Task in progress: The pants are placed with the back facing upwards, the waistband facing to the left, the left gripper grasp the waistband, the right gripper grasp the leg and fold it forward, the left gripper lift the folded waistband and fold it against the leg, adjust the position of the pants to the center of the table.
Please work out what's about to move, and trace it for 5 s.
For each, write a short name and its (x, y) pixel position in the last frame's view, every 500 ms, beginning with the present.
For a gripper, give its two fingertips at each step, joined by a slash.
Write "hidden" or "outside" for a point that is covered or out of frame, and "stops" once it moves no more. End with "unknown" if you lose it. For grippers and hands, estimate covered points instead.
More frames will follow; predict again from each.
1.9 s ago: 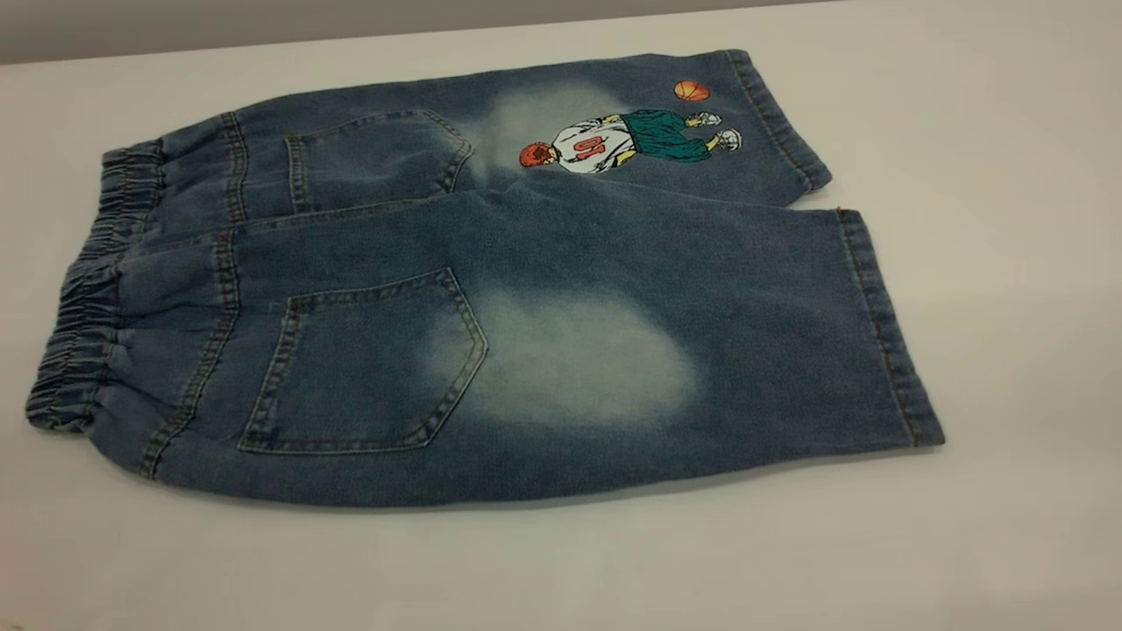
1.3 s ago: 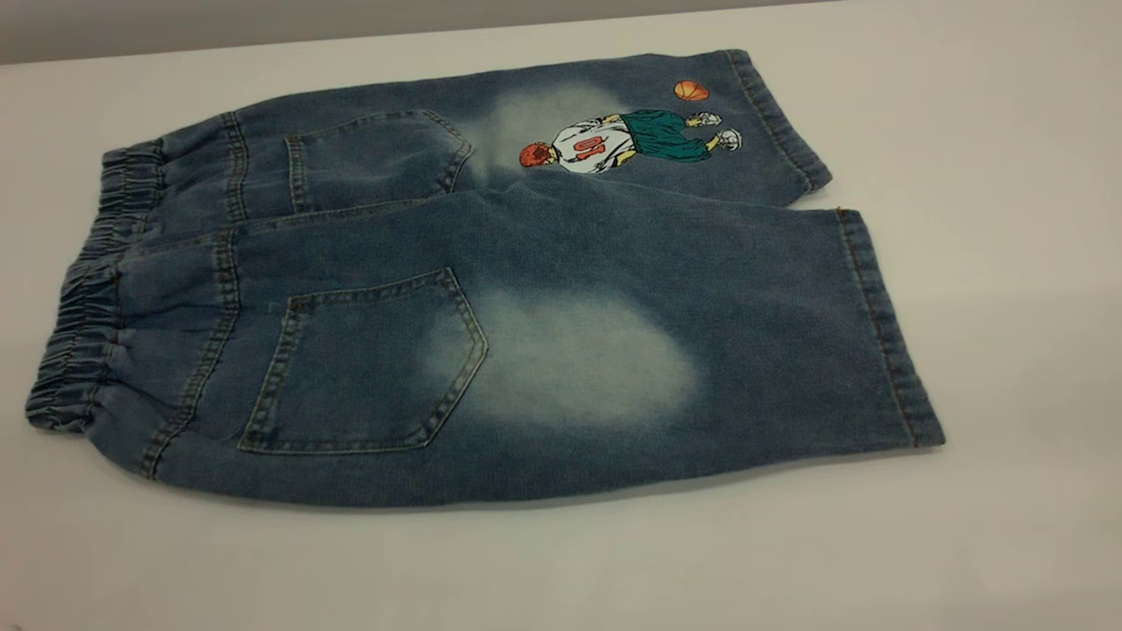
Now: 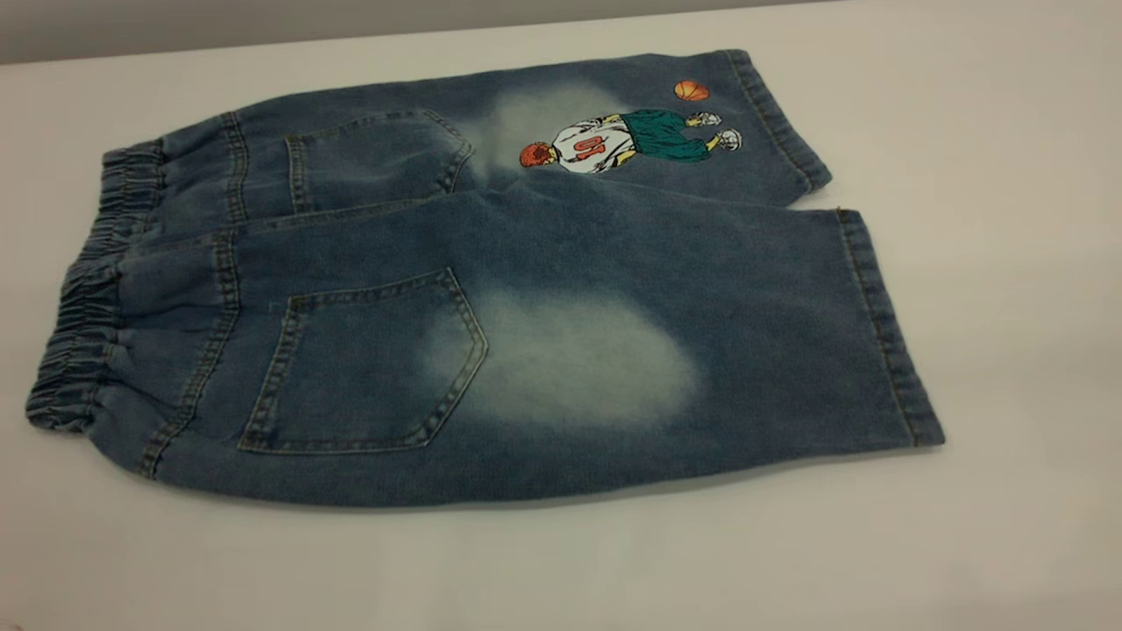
robot's left gripper: outside outside outside outside outside/(72, 386) (48, 447)/(126, 402) (69, 426)/(101, 408) (73, 414)/(93, 403) (58, 358)/(78, 348) stops
robot's right gripper: outside outside outside (1052, 100)/outside (1036, 93)/(1112, 132) (1037, 92)/(1112, 131) (1034, 96)/(1109, 135) (975, 229)/(1046, 271) (904, 427)/(970, 472) (882, 461)/(944, 506) (866, 462)/(925, 510)

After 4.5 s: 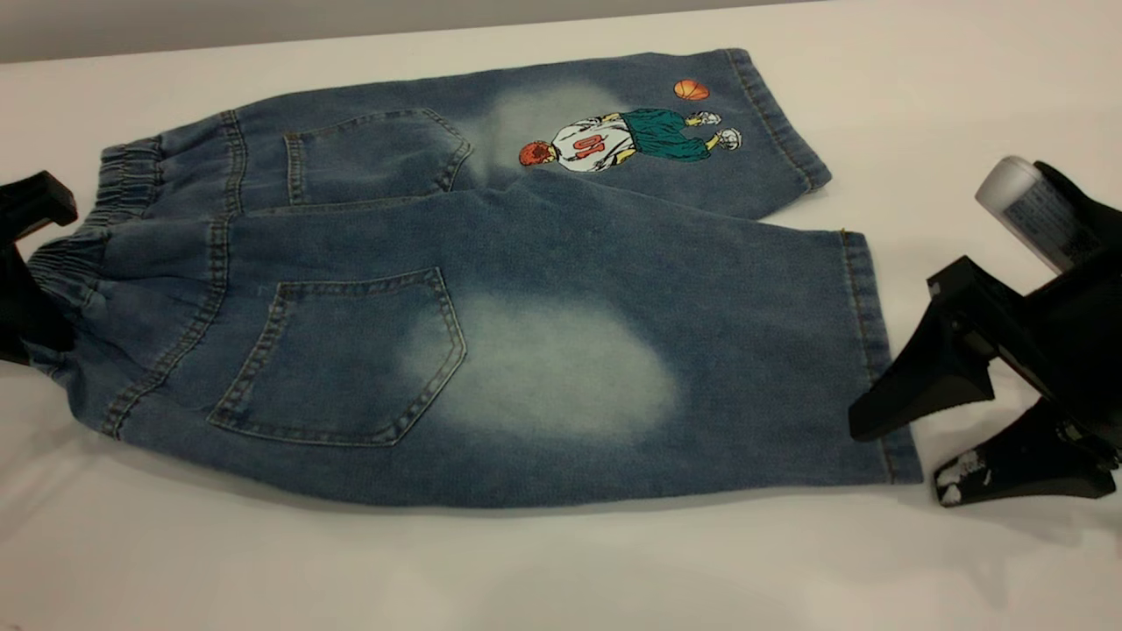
blue denim pants: (477, 294) (477, 294) (477, 294) (469, 303) (452, 324) (437, 335) (431, 309) (430, 224) (419, 195) (406, 184) (394, 174)
robot's left gripper: (57, 355)/(77, 345) (56, 354)/(76, 344) (56, 353)/(76, 343) (60, 360)/(80, 351) (39, 433)/(61, 422) outside/(6, 403) outside outside outside outside outside
robot's right gripper: (882, 458)/(943, 504) (864, 462)/(921, 510) (836, 426)/(882, 468) (855, 445)/(859, 448) (858, 435)/(859, 437) (905, 386)/(907, 388) (970, 267)/(972, 269) outside outside outside outside

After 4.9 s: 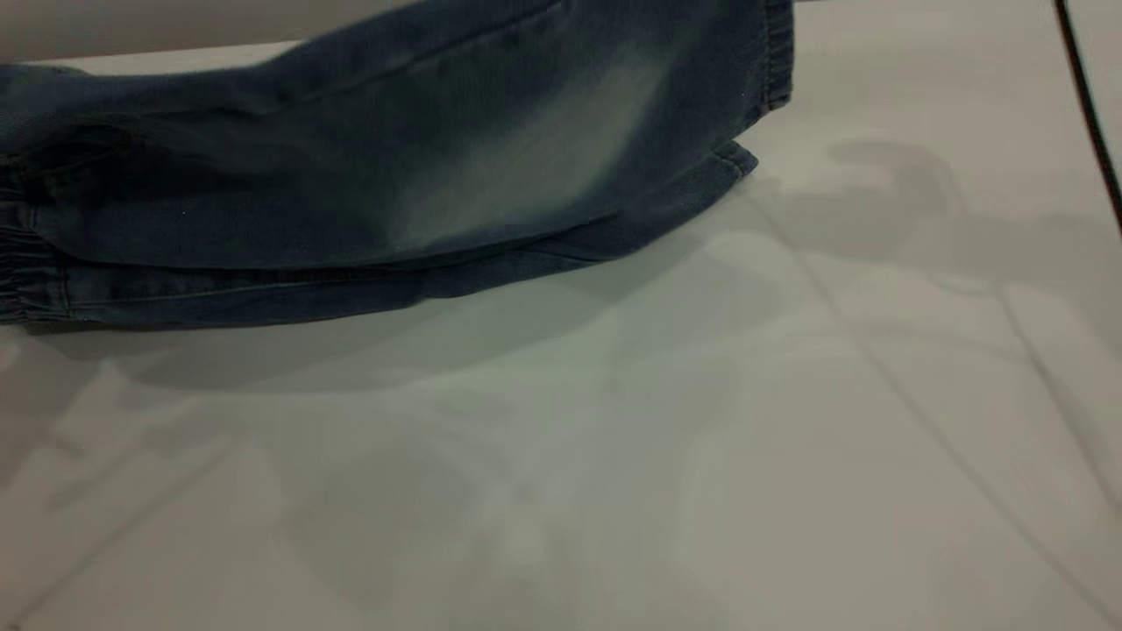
blue denim pants: (396, 175) (387, 168) (382, 174) (382, 186) (381, 191) (377, 200) stops
robot's left gripper: outside outside/(9, 105) (24, 183)/(34, 166) (38, 190)/(48, 173) (35, 201)/(60, 172) outside/(30, 170) outside outside outside/(12, 322) outside/(33, 295) outside/(31, 255)
robot's right gripper: outside outside outside (706, 30)/(707, 32) (696, 26)/(709, 40) (652, 1)/(698, 59) (610, 12)/(656, 73) stops

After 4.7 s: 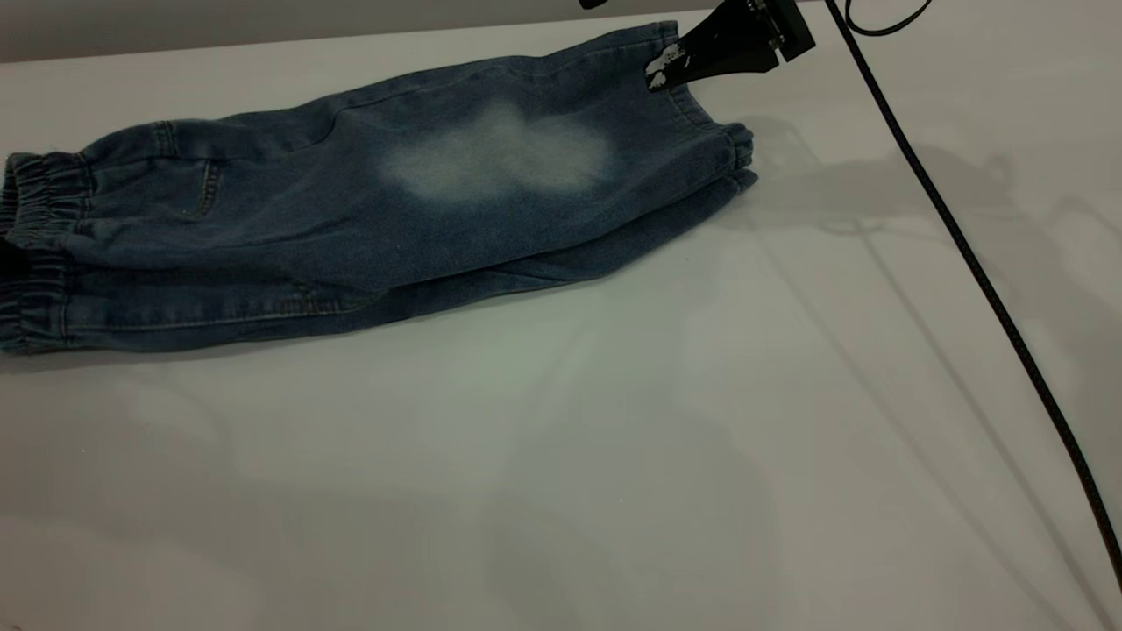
blue denim pants: (375, 203) (376, 203) (376, 203) (377, 203) (379, 198) (381, 193) (357, 193) (316, 196) (276, 213) (259, 235) (256, 241)
robot's left gripper: outside/(27, 277) (3, 318)/(51, 251) outside/(42, 312) (8, 362)/(61, 301) (40, 338)/(77, 286) (87, 316)/(100, 302) outside outside outside outside outside
robot's right gripper: (605, 17)/(651, 75) (605, 18)/(651, 76) (606, 18)/(652, 76) (607, 21)/(654, 77) (607, 21)/(653, 77) (597, 23)/(644, 80) (442, 57)/(505, 105) (290, 81)/(365, 120) (117, 240)/(212, 264) (126, 247)/(220, 266) (236, 257)/(316, 270)

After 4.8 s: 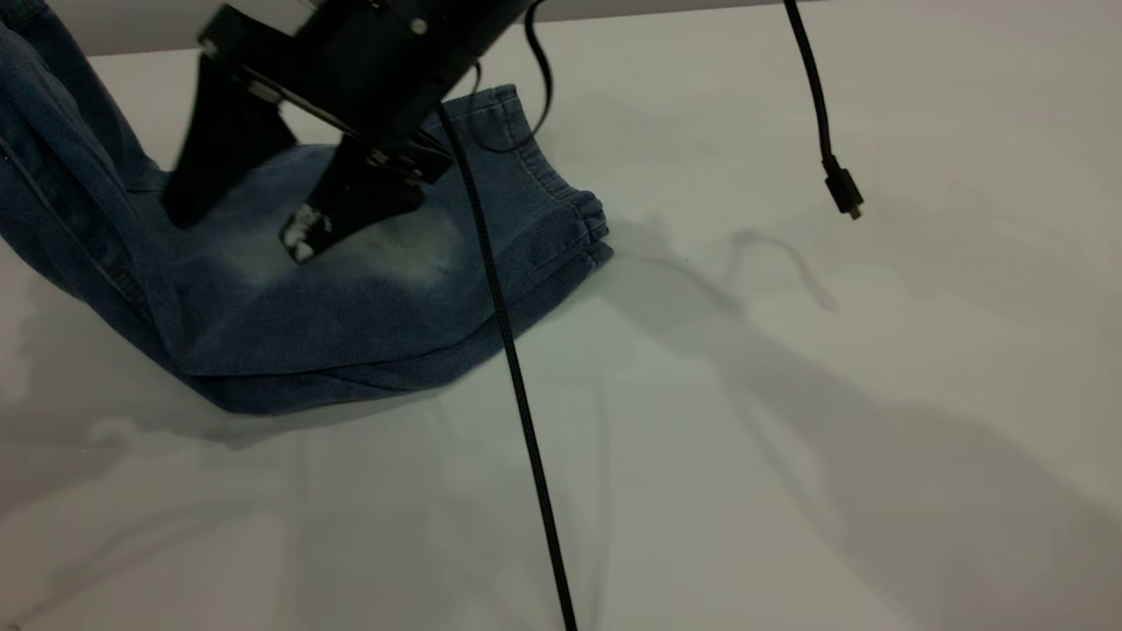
blue denim pants: (260, 237) (252, 245) (244, 254) (237, 263) (258, 254) (280, 244) (340, 231) (428, 231) (440, 233) stops
robot's left gripper: outside outside outside outside outside outside outside (480, 111)/(497, 107) (450, 121)/(508, 108) outside outside
robot's right gripper: (189, 223)/(274, 248) (294, 247)/(367, 249) (284, 298)/(357, 297) (249, 330)/(325, 325) (281, 269)/(354, 262) (433, 17)/(500, 22) outside outside outside outside (504, 7)/(564, 6)

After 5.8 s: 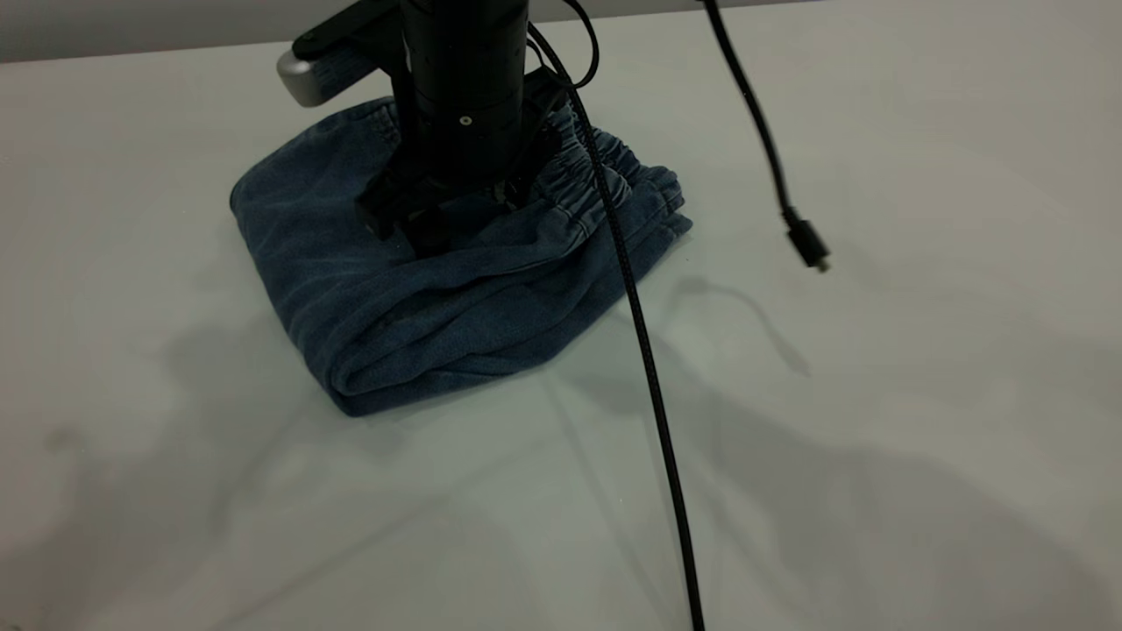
blue denim pants: (444, 240) (463, 251) (482, 261) (499, 273) stops
robot's right gripper: (448, 254)/(502, 211) (477, 287)/(540, 255) (493, 293)/(567, 288) (474, 300)/(544, 317) (507, 200)/(585, 205) outside outside outside outside outside outside

